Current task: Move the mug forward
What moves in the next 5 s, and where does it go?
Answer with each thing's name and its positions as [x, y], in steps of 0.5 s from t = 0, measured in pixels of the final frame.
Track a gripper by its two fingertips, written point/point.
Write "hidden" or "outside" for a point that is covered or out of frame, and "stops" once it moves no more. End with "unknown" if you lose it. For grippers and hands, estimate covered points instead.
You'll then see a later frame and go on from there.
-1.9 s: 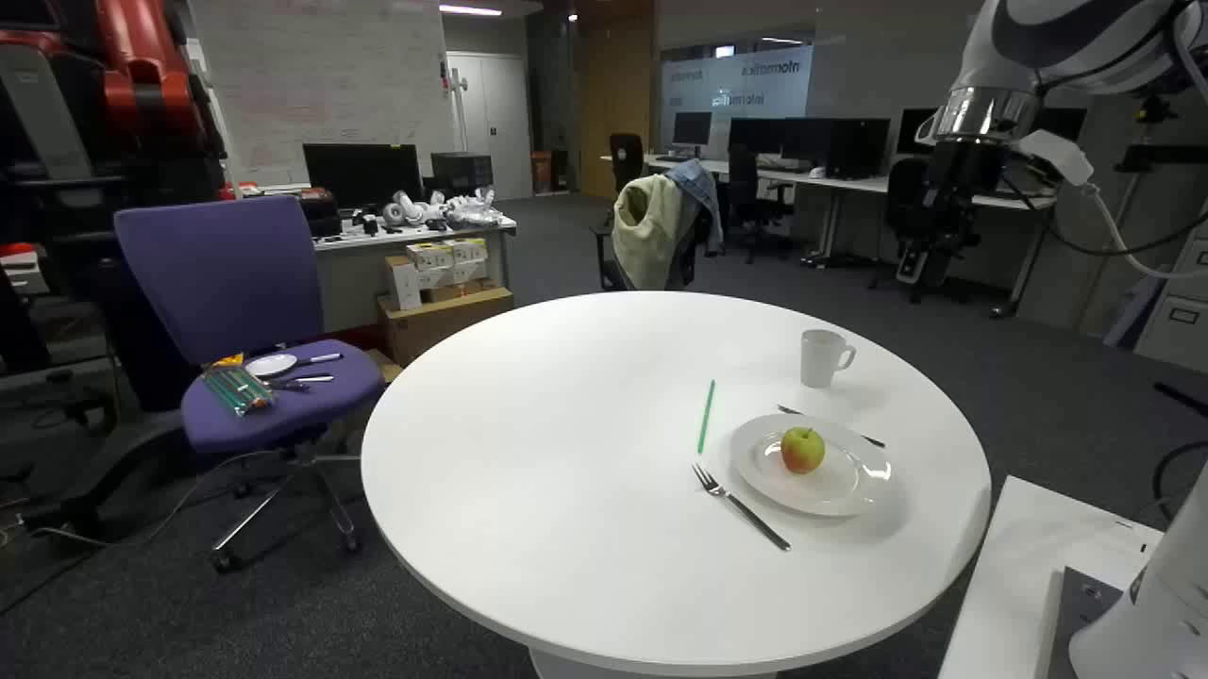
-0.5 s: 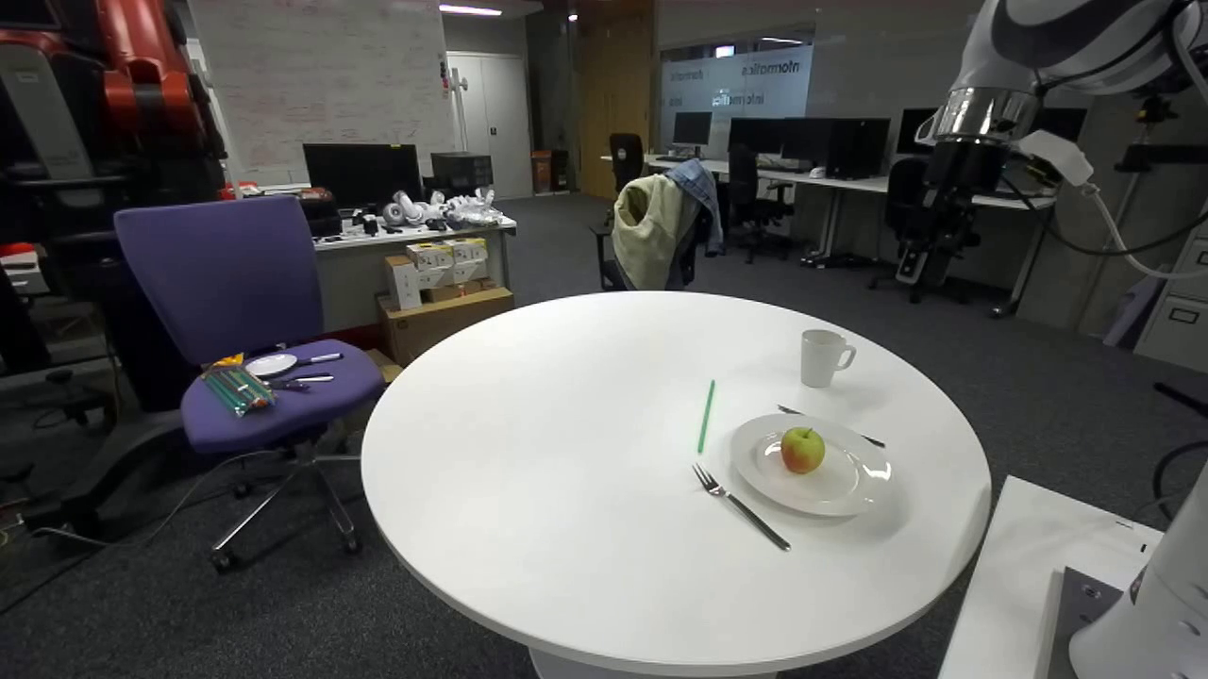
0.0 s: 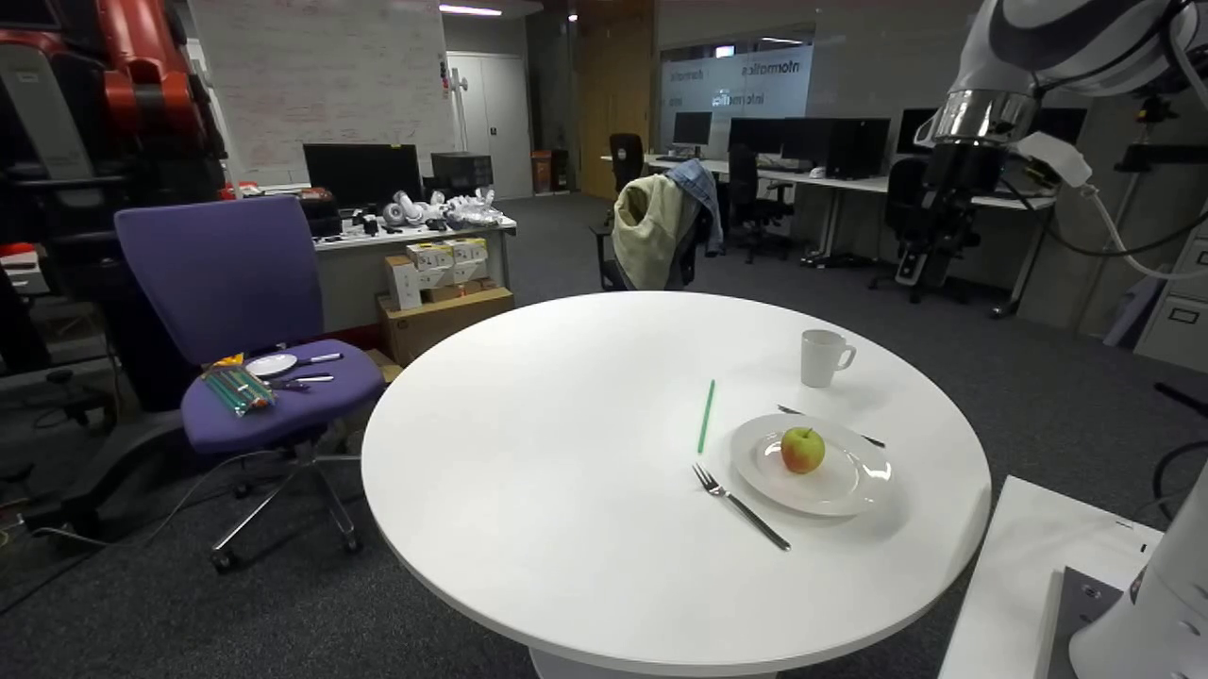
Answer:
gripper: [930, 285]/[905, 284] [900, 285]/[871, 287] [893, 280]/[865, 292] [879, 271]/[851, 285] [875, 270]/[848, 285] [852, 275]/[824, 285] [844, 288]/[818, 300] [839, 303]/[811, 313] [836, 308]/[807, 318] [831, 315]/[797, 324] [825, 328]/[789, 337]

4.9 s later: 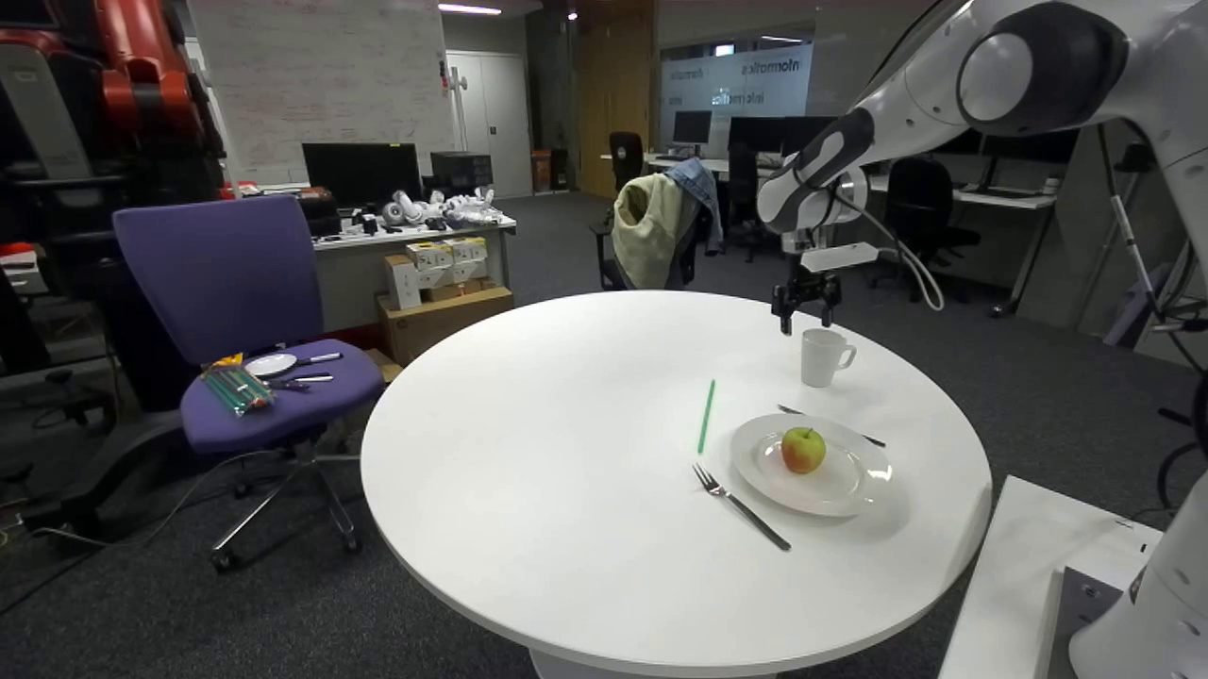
white mug: [823, 358] [823, 358] [823, 358] [823, 358] [823, 358] [821, 358] [817, 358] [811, 358] [798, 357] [786, 357] [780, 356]
gripper: [826, 326]/[790, 335] [819, 334]/[784, 343] [816, 336]/[781, 345] [818, 338]/[783, 347] [818, 342]/[784, 351] [815, 348]/[785, 356] [805, 352]/[795, 355] [801, 350]/[798, 351] [796, 351]/[793, 352] [778, 351]/[775, 353] [773, 352]/[771, 354]

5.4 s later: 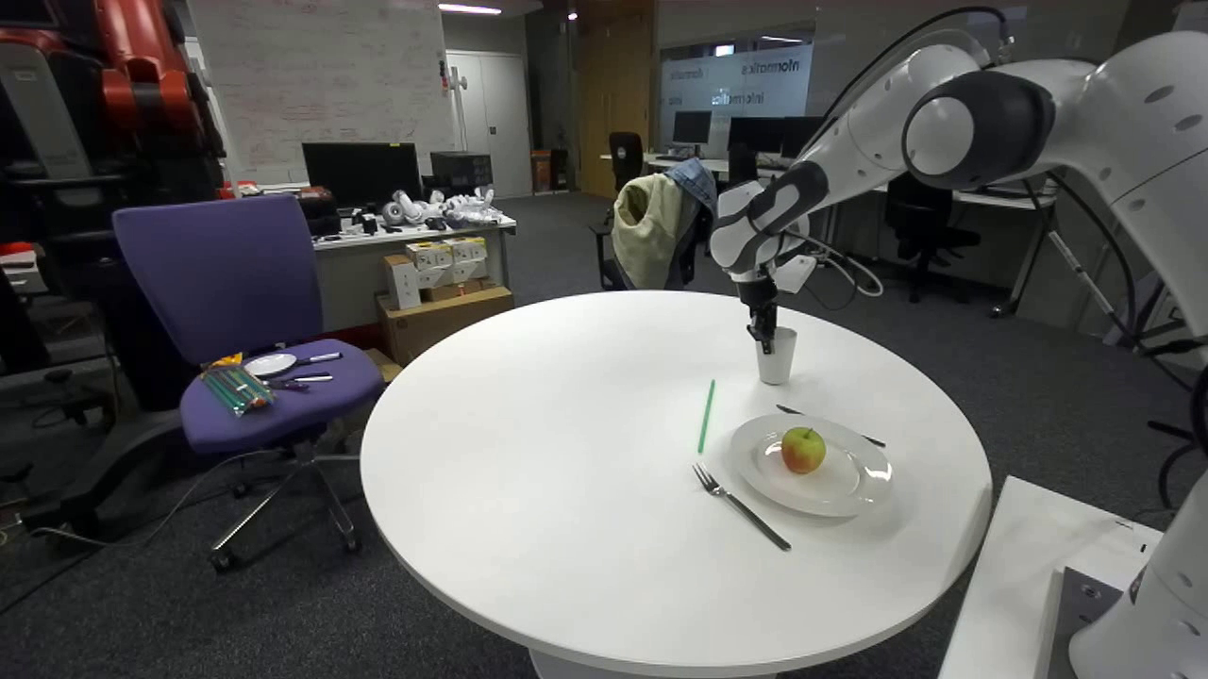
white mug: [776, 356] [774, 356] [784, 361] [795, 365] [806, 370] [805, 369] [801, 366] [796, 364] [791, 365] stops
gripper: [772, 352]/[770, 354] [771, 352]/[770, 354] [773, 356]/[772, 358] [787, 363]/[786, 365] [804, 366]/[803, 368] [804, 365]/[803, 367] [800, 361]/[800, 364] [795, 359]/[794, 361] [789, 362]/[789, 364] [783, 361]/[782, 364] [779, 360]/[779, 362]

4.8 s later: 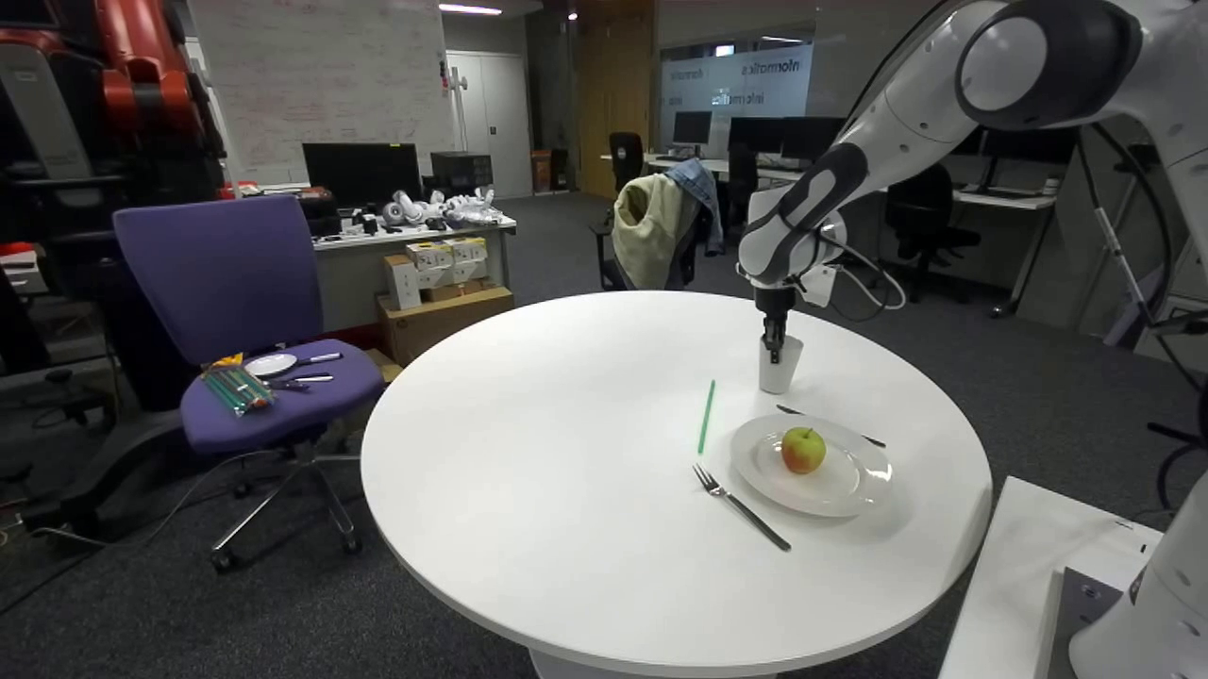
gripper: [777, 361]/[777, 363] [788, 357]/[787, 360] [789, 359]/[788, 361] [786, 361]/[784, 363] [785, 361]/[784, 364] [786, 361]/[784, 365] [789, 350]/[779, 366] [792, 338]/[774, 355] [800, 312]/[776, 324] [798, 312]/[771, 323] [805, 314]/[779, 330]

